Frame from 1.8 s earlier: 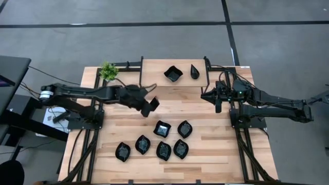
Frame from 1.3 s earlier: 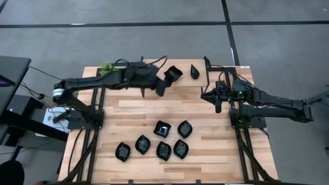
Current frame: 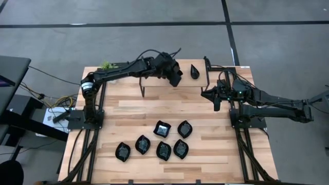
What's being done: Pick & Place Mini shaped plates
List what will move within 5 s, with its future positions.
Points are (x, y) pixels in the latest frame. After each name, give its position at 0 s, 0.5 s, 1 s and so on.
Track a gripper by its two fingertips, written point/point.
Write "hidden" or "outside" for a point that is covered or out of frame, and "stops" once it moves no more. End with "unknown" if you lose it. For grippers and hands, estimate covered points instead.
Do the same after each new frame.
robot's left gripper: (176, 73)/(176, 73) (176, 74)/(176, 74) (175, 74)/(177, 75) (170, 81)/(171, 83) (157, 112)/(158, 114) (157, 122)/(159, 124) (157, 125)/(159, 127) stops

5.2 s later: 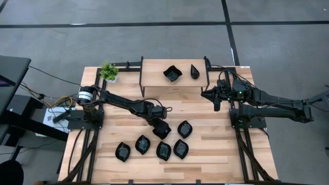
black square mini plate: (162, 131) (162, 122) (160, 88) (168, 72) (172, 67) (172, 69) (173, 72) stops
robot's left gripper: (160, 126)/(160, 126) (161, 115)/(161, 115) (158, 82)/(158, 82) (167, 60)/(167, 60) (170, 61)/(170, 61) (170, 66)/(170, 66) (170, 65)/(171, 66) (164, 65)/(166, 67) (146, 97)/(148, 99) (137, 116)/(138, 118) (129, 134)/(131, 136)
robot's right gripper: (201, 94)/(202, 92) (201, 94)/(202, 92) (201, 94)/(202, 92) (201, 94)/(202, 92) (201, 94)/(202, 92) (201, 94)/(202, 92) (201, 93)/(202, 92) (201, 94)/(202, 92) (201, 94)/(202, 92) (201, 96)/(201, 94) (201, 102)/(201, 100)

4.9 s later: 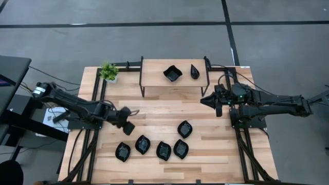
black leaf-shaped mini plate: (123, 152) (123, 152) (123, 152) (123, 152) (123, 152) (123, 152) (128, 143) (142, 116) (150, 86) (150, 72) (151, 72)
robot's left gripper: (132, 128)/(133, 129) (116, 150)/(118, 151) (115, 150)/(118, 150) (116, 150)/(119, 150) (117, 150)/(119, 150) (118, 150)/(119, 150) (119, 149)/(119, 149) (140, 113)/(140, 113) (148, 83)/(148, 83) (149, 68)/(149, 68) (150, 68)/(150, 68)
robot's right gripper: (201, 102)/(201, 100) (201, 101)/(201, 99) (201, 100)/(201, 98) (201, 100)/(201, 98) (201, 100)/(201, 98) (201, 100)/(201, 98) (201, 100)/(201, 98) (201, 100)/(201, 98) (201, 100)/(201, 98) (201, 100)/(201, 99) (205, 93)/(205, 91)

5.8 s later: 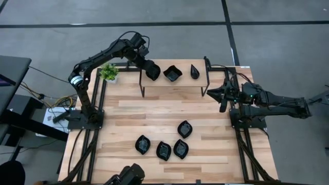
black leaf-shaped mini plate: (143, 144) (143, 144) (143, 144) (143, 144) (143, 144) (143, 144) (143, 144) (144, 143) (146, 127) (149, 88) (150, 77)
robot's left gripper: (149, 69)/(149, 69) (148, 68)/(150, 68) (140, 79)/(141, 79) (129, 118)/(131, 119) (130, 138)/(134, 140) (136, 142)/(140, 143) (137, 143)/(140, 144) (139, 143)/(139, 143) (142, 132)/(142, 132) (145, 87)/(145, 87) (147, 68)/(147, 68)

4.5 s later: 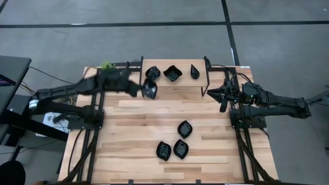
black leaf-shaped mini plate: (149, 88) (150, 77) (151, 66) (152, 68) (152, 71) stops
robot's left gripper: (145, 87)/(145, 87) (147, 68)/(147, 68) (147, 64)/(147, 64) (147, 66)/(147, 66) (148, 68)/(148, 68) (147, 66)/(148, 66) (149, 87)/(150, 88) (150, 126)/(152, 128) (153, 142)/(157, 145) (156, 148)/(160, 149) (157, 147)/(161, 148)

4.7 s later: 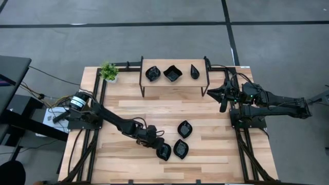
black leaf-shaped mini plate: (164, 151) (164, 151) (164, 151) (159, 128) (154, 95) (151, 73) (151, 70) (151, 71) stops
robot's left gripper: (157, 148)/(161, 149) (158, 147)/(162, 148) (160, 147)/(160, 147) (160, 129)/(160, 129) (151, 91)/(151, 91) (146, 67)/(146, 67) (149, 64)/(149, 64) (150, 65)/(150, 65) (151, 66)/(151, 66) (151, 64)/(151, 66) (146, 63)/(147, 65)

